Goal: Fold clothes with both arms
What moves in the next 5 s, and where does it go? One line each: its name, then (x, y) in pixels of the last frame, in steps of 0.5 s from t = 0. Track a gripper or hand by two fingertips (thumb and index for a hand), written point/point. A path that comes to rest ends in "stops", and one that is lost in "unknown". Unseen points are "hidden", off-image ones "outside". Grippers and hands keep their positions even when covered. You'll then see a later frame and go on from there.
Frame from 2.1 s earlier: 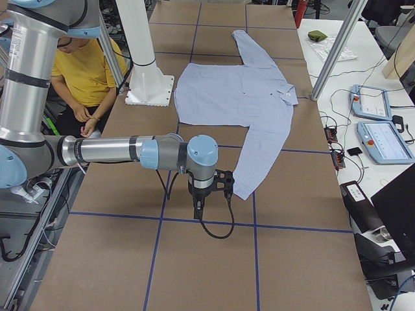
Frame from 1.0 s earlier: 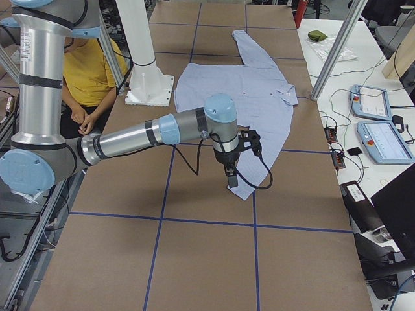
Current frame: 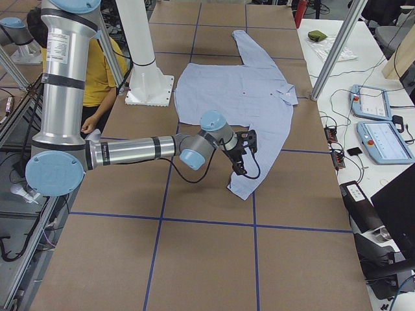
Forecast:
light blue shirt: (243, 104) (243, 104) (243, 104) (243, 104) (243, 104) (243, 104) (243, 104) (243, 102) (242, 99) (241, 96) (239, 93)
hand on the right: (82, 127)/(83, 133) (82, 128)/(83, 133) (85, 129)/(85, 134) (88, 130)/(88, 135) (90, 130)/(89, 136) (90, 129)/(89, 134) (91, 127)/(89, 133) (91, 126)/(89, 132) (86, 128)/(84, 133) (82, 131)/(80, 135) (83, 131)/(81, 135)
robot's right gripper: (245, 155)/(246, 173) (240, 173)/(237, 189) (235, 179)/(232, 192) (233, 179)/(230, 190) (233, 181)/(231, 191) (233, 182)/(231, 191) (232, 188)/(232, 188) (238, 175)/(238, 175) (260, 125)/(260, 125) (264, 80)/(264, 80) (263, 67)/(263, 67)

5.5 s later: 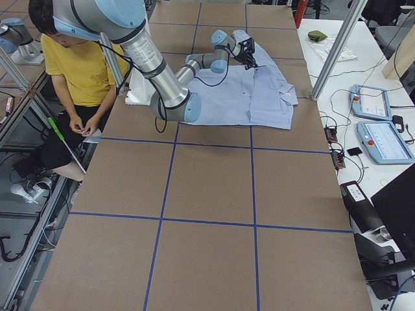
hand on the left: (84, 128)/(81, 133) (64, 85)/(60, 85) (47, 45)/(41, 40) (52, 47)/(44, 43) (56, 49)/(47, 45) (55, 49)/(47, 44) (55, 49)/(47, 44) outside outside outside outside
robot's left gripper: outside outside outside outside outside outside/(239, 0) (244, 5)/(240, 11) (239, 21)/(237, 25) (236, 30)/(236, 32) stops
robot's right gripper: (257, 67)/(257, 67) (254, 65)/(254, 65) (252, 62)/(252, 62) (250, 53)/(249, 59) (259, 50)/(256, 59) (269, 64)/(269, 75) (267, 96)/(272, 111) (257, 113)/(262, 130) stops

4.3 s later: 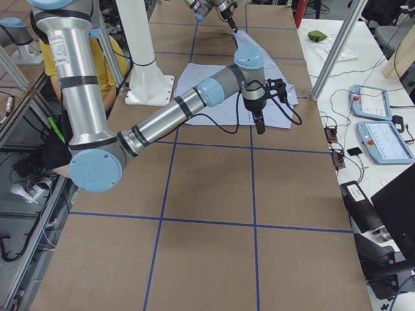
robot's left gripper: (237, 32)/(236, 34) (236, 33)/(235, 35) (235, 32)/(235, 35) (236, 34)/(236, 34) (240, 32)/(240, 32) (249, 39)/(249, 39) (250, 67)/(250, 67) (251, 79)/(251, 79) (244, 91)/(244, 91) (238, 98)/(235, 99) (235, 87)/(228, 90)
robot's right gripper: (256, 115)/(261, 133) (256, 115)/(261, 133) (256, 115)/(261, 133) (256, 115)/(261, 133) (256, 115)/(260, 133) (255, 117)/(260, 135) (255, 118)/(259, 136) (255, 118)/(259, 136) (255, 119)/(259, 137) (256, 116)/(259, 135) (251, 105)/(252, 122)

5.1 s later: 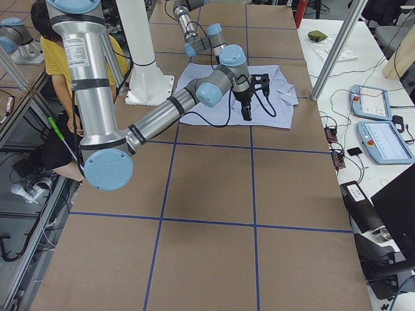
hand on the right: outside (88, 130)/(87, 135) (84, 130)/(79, 135) (83, 131)/(78, 137) (84, 131)/(78, 137) (84, 130)/(79, 136) (85, 129)/(81, 135) (85, 128)/(81, 134) (85, 128)/(82, 133) stops
robot's left gripper: (234, 83)/(227, 87) (225, 59)/(218, 64) (213, 54)/(209, 59) (200, 58)/(198, 64) (194, 61)/(194, 66) (193, 63)/(193, 66) stops
robot's right gripper: (248, 102)/(249, 119) (221, 96)/(219, 111) (205, 96)/(202, 110) (203, 96)/(200, 110) (203, 96)/(200, 110) (203, 96)/(200, 110) (202, 96)/(200, 110) (202, 96)/(199, 110) (201, 98)/(198, 111) (196, 104)/(193, 118) (187, 112)/(184, 123)

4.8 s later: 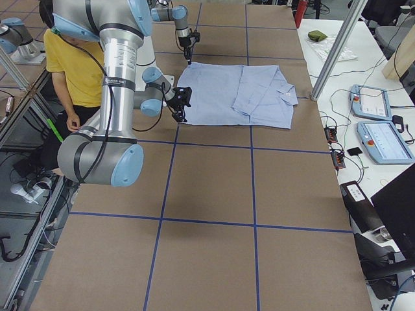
light blue shirt: (235, 96) (235, 96) (235, 96) (235, 96) (235, 95) (234, 92) (231, 89) (226, 88) (227, 88) (232, 91) (237, 93)
hand on the right: (84, 126)/(80, 130) (83, 125)/(81, 129) (83, 124)/(81, 129) (82, 123)/(81, 128) (82, 122)/(81, 128) (83, 122)/(82, 128) (83, 123)/(81, 128) (82, 124)/(80, 130) (84, 125)/(82, 132) (87, 127)/(86, 134) (90, 129)/(91, 135)
robot's left gripper: (190, 65)/(190, 65) (192, 65)/(192, 65) (193, 64)/(193, 64) (193, 64)/(193, 64) (193, 64)/(192, 64) (191, 60)/(191, 60) (181, 40)/(181, 40) (180, 30)/(180, 30) (204, 36)/(204, 36) (231, 35)/(231, 35) (247, 49)/(247, 49)
robot's right gripper: (190, 107)/(187, 121) (184, 118)/(183, 124) (184, 119)/(183, 124) (183, 120)/(182, 124) (183, 121)/(182, 122) (182, 118)/(182, 118) (176, 92)/(176, 92) (181, 79)/(181, 79) (207, 74)/(207, 75) (236, 80)/(236, 80) (251, 96)/(251, 96)

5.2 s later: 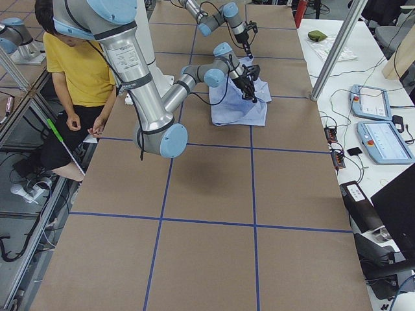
hand on the right: (91, 130)/(93, 136) (87, 127)/(87, 133) (83, 125)/(82, 130) (82, 124)/(84, 131) (80, 123)/(86, 132) (80, 120)/(88, 127) (80, 118)/(87, 124) (75, 103)/(76, 109) (70, 87)/(66, 93) (71, 85)/(67, 90) (73, 86)/(69, 91)
robot's left gripper: (251, 57)/(251, 57) (255, 60)/(255, 61) (256, 60)/(256, 60) (256, 62)/(256, 62) (256, 63)/(256, 63) (250, 56)/(247, 61) (230, 57)/(227, 61) (219, 62)/(217, 66) (216, 67)/(214, 69) (215, 67)/(214, 69) (216, 64)/(216, 64)
robot's right gripper: (255, 102)/(255, 102) (261, 111)/(261, 112) (267, 112)/(267, 112) (269, 116)/(269, 116) (268, 116)/(268, 118) (265, 103)/(264, 113) (260, 98)/(258, 110) stops

